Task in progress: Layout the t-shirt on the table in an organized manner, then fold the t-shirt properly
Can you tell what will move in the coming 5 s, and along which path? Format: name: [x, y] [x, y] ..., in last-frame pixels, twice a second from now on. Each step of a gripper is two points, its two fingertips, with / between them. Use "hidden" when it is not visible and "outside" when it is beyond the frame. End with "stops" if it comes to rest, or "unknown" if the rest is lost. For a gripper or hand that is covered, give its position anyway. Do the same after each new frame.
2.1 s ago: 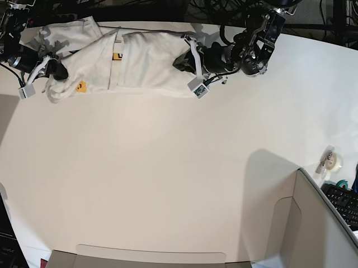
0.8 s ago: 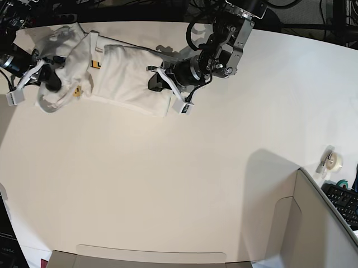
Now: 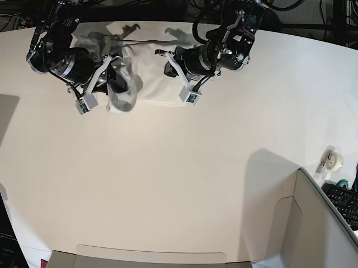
white t-shirt: [135, 71] [145, 75] [152, 78] [156, 83] [156, 83] [156, 83] [156, 85] [157, 88] [156, 90] [153, 91] [150, 91]
robot's left gripper: [145, 66]/[145, 66] [153, 56]/[153, 56] [151, 56]/[151, 56] [147, 52]/[147, 52] [154, 67]/[148, 63] [174, 58]/[174, 58] [172, 62]/[172, 62] stops
robot's right gripper: [122, 100]/[120, 101] [141, 104]/[139, 105] [161, 102]/[159, 104] [168, 102]/[167, 104] [164, 107]/[162, 108] [163, 109]/[162, 110] [168, 101]/[166, 103] [175, 100]/[163, 111] [198, 102]/[185, 116] [208, 121]/[195, 135] [82, 147]/[80, 147]

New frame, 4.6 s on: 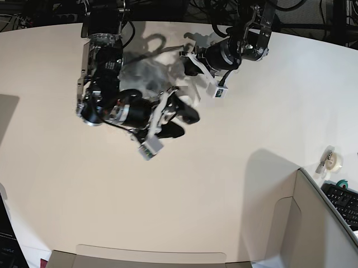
white t-shirt: [152, 91] [150, 92] [147, 92] [147, 92] [148, 91] [149, 91] [148, 89] [147, 86] [144, 86] [149, 86] [158, 86]
robot's left gripper: [172, 62]/[171, 62] [171, 63]/[171, 63] [170, 66]/[170, 66] [170, 66]/[170, 66] [170, 66]/[170, 66] [170, 66]/[170, 66] [170, 66]/[170, 66] [169, 70]/[169, 70] stops
robot's right gripper: [186, 141]/[172, 152] [74, 142]/[74, 142] [106, 137]/[106, 137] [124, 131]/[124, 131] [190, 101]/[190, 101] [126, 141]/[126, 141] [141, 119]/[141, 119] [184, 106]/[184, 106] [137, 145]/[137, 145] [116, 114]/[116, 114] [158, 110]/[158, 110]

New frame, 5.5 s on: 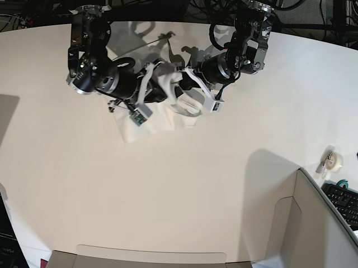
robot's left gripper: [169, 75]/[169, 75] [183, 87]/[183, 87] [182, 97]/[182, 96] [131, 106]/[131, 106] [119, 103]/[119, 103] [136, 95]/[135, 95] [167, 98]/[167, 98] [194, 94]/[194, 94] [194, 59]/[194, 59] [163, 26]/[163, 26] [163, 32]/[163, 32]
robot's right gripper: [175, 102]/[175, 102] [188, 110]/[188, 110] [138, 127]/[138, 127] [137, 134]/[137, 134] [137, 133]/[137, 133] [136, 132]/[136, 132] [132, 130]/[132, 130] [124, 169]/[124, 169] [136, 192]/[136, 192] [163, 187]/[163, 187] [152, 175]/[152, 175]

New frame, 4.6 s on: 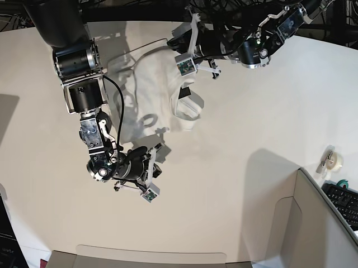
white t-shirt: [149, 89] [149, 89] [150, 95] [157, 94] [157, 93] [160, 89] [161, 88] [161, 88] [134, 94] [89, 104] [37, 93]
robot's left gripper: [161, 25]/[161, 25] [166, 34]/[166, 34] [185, 65]/[185, 65] [190, 91]/[189, 91] [190, 109]/[190, 109] [182, 122]/[182, 122] [214, 173]/[213, 173] [224, 123]/[223, 123] [226, 119]/[225, 119] [225, 117]/[225, 117] [220, 113]/[220, 113]
robot's right gripper: [161, 185]/[161, 185] [152, 173]/[152, 173] [130, 157]/[130, 157] [122, 133]/[122, 133] [108, 110]/[108, 110] [122, 91]/[122, 91] [71, 118]/[71, 118] [141, 109]/[141, 109] [156, 97]/[156, 97] [90, 110]/[90, 110] [27, 95]/[27, 95]

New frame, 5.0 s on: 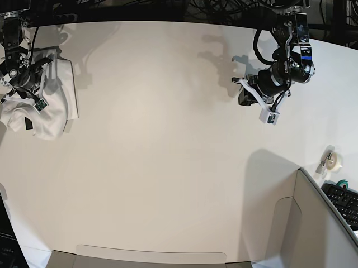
robot's left gripper: [220, 113]/[220, 113] [218, 113]/[218, 113] [218, 114]/[218, 114] [219, 99]/[219, 99] [230, 82]/[230, 82] [246, 38]/[245, 37] outside outside outside outside [239, 5]/[239, 5]
robot's right gripper: [27, 95]/[27, 95] [22, 96]/[22, 96] outside [29, 78]/[29, 78] [63, 79]/[63, 79] [88, 44]/[88, 44] outside outside outside outside outside

